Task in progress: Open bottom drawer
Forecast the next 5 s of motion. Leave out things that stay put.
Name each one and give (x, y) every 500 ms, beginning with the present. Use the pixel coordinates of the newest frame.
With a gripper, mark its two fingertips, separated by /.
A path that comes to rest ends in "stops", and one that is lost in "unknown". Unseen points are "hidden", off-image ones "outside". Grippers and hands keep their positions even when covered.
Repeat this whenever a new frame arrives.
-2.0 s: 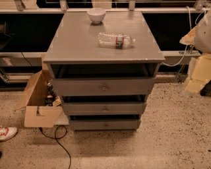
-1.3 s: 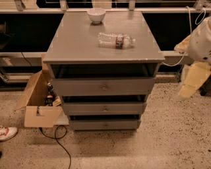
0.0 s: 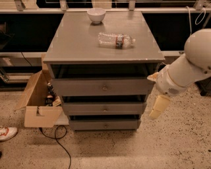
robot gripper with yellow fingers: (147, 78)/(151, 119) (143, 93)/(147, 130) (139, 102)/(143, 136) (136, 107)/(140, 140) (132, 113)/(136, 144) (128, 119)/(132, 147) (123, 125)/(126, 151) (122, 124)/(125, 150) (120, 122)/(123, 148) (120, 120)/(122, 144) (120, 118)/(121, 142)

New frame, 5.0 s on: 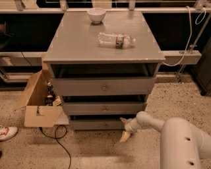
grey wooden drawer with knob: (105, 122) (105, 122) (105, 122) (105, 122) (105, 125) (105, 127) (105, 129) (105, 129) (105, 130) (105, 130) (105, 134)
robot gripper with yellow fingers: (120, 118)/(121, 142) (120, 117)/(121, 141) (120, 117)/(120, 139) (119, 117)/(119, 137) (119, 121)/(119, 134) (119, 124)/(119, 135) (119, 119)/(120, 142) (120, 121)/(121, 143) (121, 125)/(122, 144) (122, 130)/(122, 145) (123, 137)/(123, 146)

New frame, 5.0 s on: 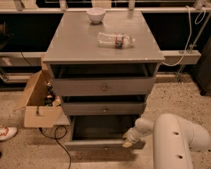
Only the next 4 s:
robot gripper with yellow fingers: (123, 137)/(123, 146) (123, 141)/(124, 149) (124, 143)/(124, 151) (124, 144)/(125, 152) (125, 143)/(125, 153) (126, 143)/(126, 154) (132, 135)/(132, 159) (143, 129)/(143, 157) (156, 124)/(154, 154)

